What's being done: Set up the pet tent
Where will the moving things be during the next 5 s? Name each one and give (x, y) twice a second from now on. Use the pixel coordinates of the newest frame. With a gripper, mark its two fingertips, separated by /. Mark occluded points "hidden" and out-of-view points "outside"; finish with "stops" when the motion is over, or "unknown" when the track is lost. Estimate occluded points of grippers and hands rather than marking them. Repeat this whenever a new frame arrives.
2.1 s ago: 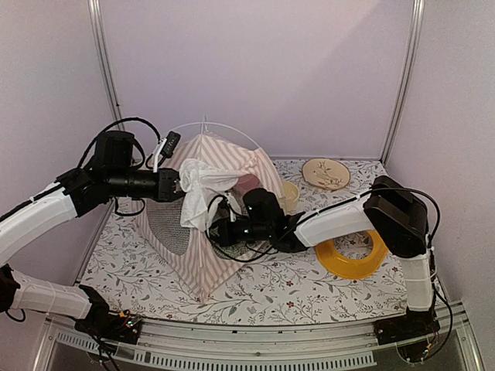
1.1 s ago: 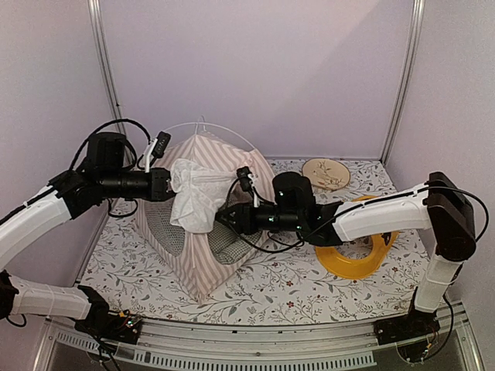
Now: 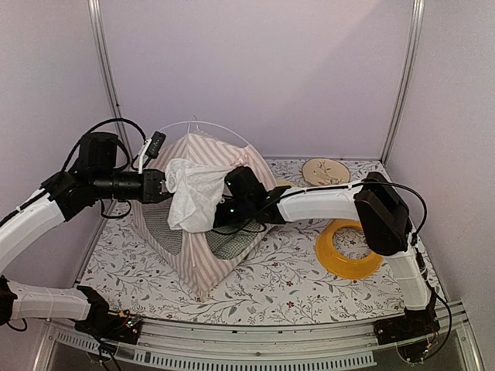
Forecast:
pink striped pet tent: (203, 208) (204, 207) (204, 205) (197, 202) (191, 199) stops
robot's left gripper: (186, 187)/(186, 187) (183, 191)/(183, 191) (182, 194)/(182, 194) (169, 185)/(169, 185) (145, 172)/(145, 172) (147, 172)/(148, 172) (143, 168)/(143, 168) (194, 230)/(194, 230) (206, 245)/(208, 259) (178, 219)/(187, 224) (173, 247)/(183, 248)
robot's right gripper: (199, 221)/(204, 220) (224, 223)/(238, 220) (224, 213)/(243, 207) (211, 216)/(229, 212) (177, 230)/(195, 222) (182, 240)/(199, 229) (209, 244)/(227, 233) (231, 226)/(251, 219) (241, 230)/(261, 225) (232, 249)/(249, 243) (222, 267)/(237, 263)

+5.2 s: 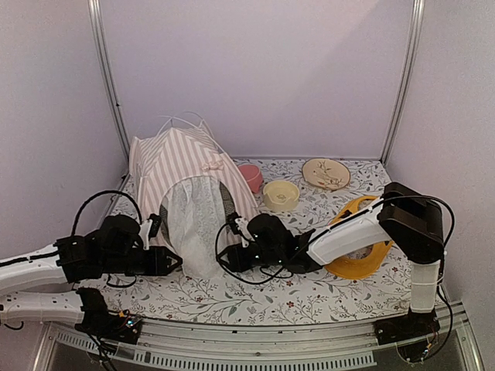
pink striped pet tent: (191, 199) (183, 194) (175, 188) (175, 188) (175, 188) (175, 188) (175, 187) (175, 187) (172, 182) (165, 171) (162, 167)
robot's left gripper: (172, 262)/(182, 261) (148, 231)/(158, 226) (149, 233)/(161, 228) (163, 243)/(163, 243) (157, 241)/(160, 240) (148, 242)/(175, 236) (187, 236)/(205, 235) (208, 252)/(223, 251) (182, 244)/(197, 241) (170, 229)/(183, 224) (160, 221)/(173, 216)
robot's right gripper: (217, 260)/(227, 257) (216, 234)/(216, 234) (218, 236)/(218, 236) (217, 243)/(217, 243) (217, 242)/(217, 242) (215, 247)/(226, 244) (232, 229)/(246, 227) (261, 218)/(280, 217) (257, 222)/(284, 221) (259, 222)/(285, 222) (268, 216)/(295, 216)

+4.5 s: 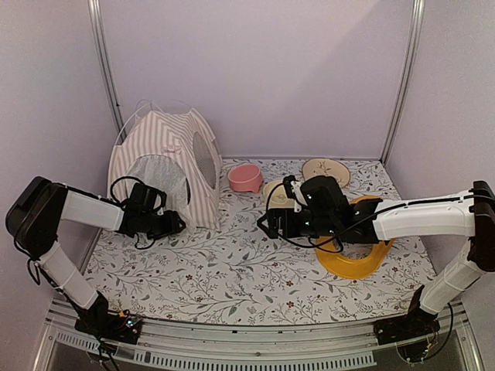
yellow double bowl holder: (358, 237) (358, 237) (358, 237) (358, 237) (357, 238) (318, 249) (303, 253) (294, 258) (275, 265) (258, 269) (258, 268)
robot's left gripper: (171, 230)/(184, 225) (160, 221)/(173, 216) (158, 214)/(178, 208) (184, 222)/(206, 222) (190, 217)/(213, 217) (189, 215)/(211, 216) (200, 224)/(222, 227) (217, 232)/(240, 238) (213, 230)/(237, 236) (205, 253)/(228, 258) (221, 260)/(247, 265)
robot's right gripper: (258, 223)/(285, 222) (267, 216)/(294, 216) (296, 205)/(324, 208) (319, 225)/(346, 232) (311, 249)/(338, 254) (239, 233)/(267, 235) (286, 225)/(314, 228) (296, 244)/(322, 245) (247, 258)/(274, 262) (244, 240)/(271, 245) (270, 200)/(296, 207)

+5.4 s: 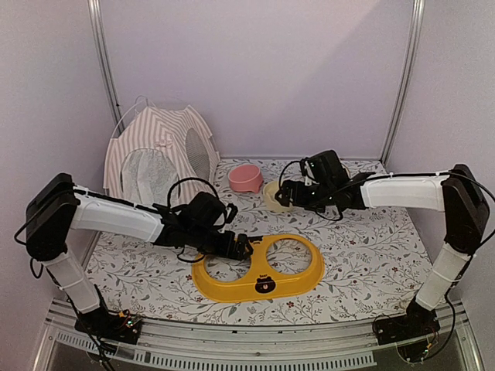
cream pet bowl: (281, 196) (281, 196) (281, 196) (288, 200) (302, 210) (307, 213) (308, 212) (308, 211) (307, 209) (302, 213) (297, 229)
robot's left gripper: (225, 247)/(251, 251) (229, 241)/(255, 245) (221, 230)/(247, 234) (211, 221)/(237, 226) (208, 220)/(234, 225) (208, 220)/(234, 225) (206, 217)/(233, 222) (205, 216)/(232, 221) (205, 215)/(232, 220) (208, 216)/(234, 221) (211, 218)/(238, 223)
robot's right gripper: (277, 196)/(302, 202) (283, 188)/(307, 194) (282, 199)/(304, 203) (291, 202)/(312, 206) (321, 211)/(337, 216) (322, 212)/(333, 216) (323, 213)/(325, 213) (322, 213)/(324, 213) (327, 195)/(329, 195) (317, 214)/(318, 214) (306, 239)/(309, 239)

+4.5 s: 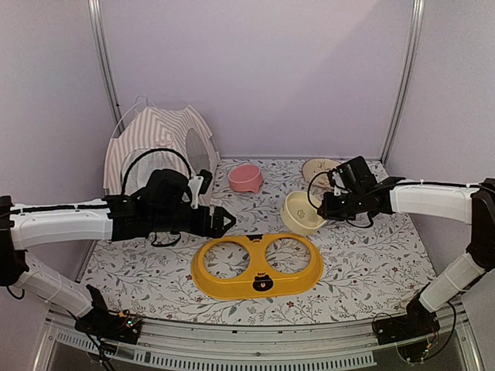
yellow double bowl holder: (257, 266) (257, 266) (257, 266) (257, 266) (258, 267) (258, 267) (261, 266) (269, 264) (290, 260) (295, 259) (295, 259)
cream pet bowl: (302, 213) (297, 228) (292, 243) (290, 250) (289, 253) (289, 254) (292, 254) (301, 252) (322, 247) (327, 246) (327, 246)
robot's left gripper: (207, 216)/(234, 220) (211, 218)/(238, 223) (211, 221)/(237, 225) (210, 221)/(236, 225) (202, 226)/(229, 230) (191, 244)/(218, 249) (189, 244)/(216, 250) (199, 228)/(226, 234) (217, 203)/(245, 208) (222, 178)/(248, 181) (226, 171)/(248, 172)
robot's right gripper: (318, 212)/(320, 212) (307, 239)/(309, 239) (305, 246)/(307, 245) (306, 244)/(309, 244) (306, 246)/(310, 245) (300, 241)/(311, 240) (302, 246)/(318, 243) (318, 248)/(336, 246) (339, 244)/(358, 245) (340, 216)/(364, 221) (340, 202)/(364, 209)

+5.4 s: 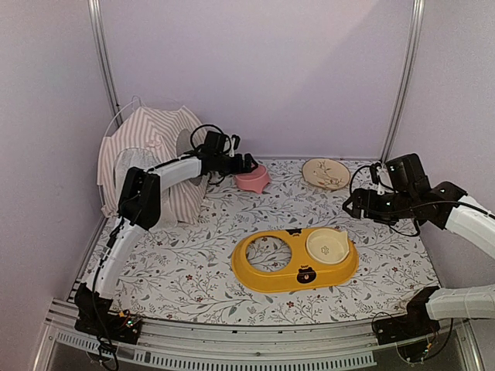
pink pet bowl: (252, 178) (271, 185) (297, 197) (305, 205) (306, 206) (306, 206) (301, 205) (296, 194) (285, 213) (285, 225) (274, 241)
robot's left gripper: (237, 169)/(256, 166) (254, 184)/(271, 183) (277, 199)/(294, 201) (278, 211)/(297, 214) (243, 204)/(265, 208) (206, 236)/(228, 241) (205, 248)/(227, 251) (209, 253)/(230, 257) (209, 253)/(231, 257) (208, 250)/(230, 254) (206, 248)/(229, 252)
robot's right gripper: (344, 206)/(368, 213) (334, 202)/(358, 209) (317, 197)/(338, 207) (319, 204)/(335, 216) (313, 204)/(325, 217) (309, 200)/(316, 212) (310, 201)/(313, 209) (305, 190)/(308, 197) (288, 209)/(297, 210) (284, 227)/(296, 223) (271, 247)/(284, 238)

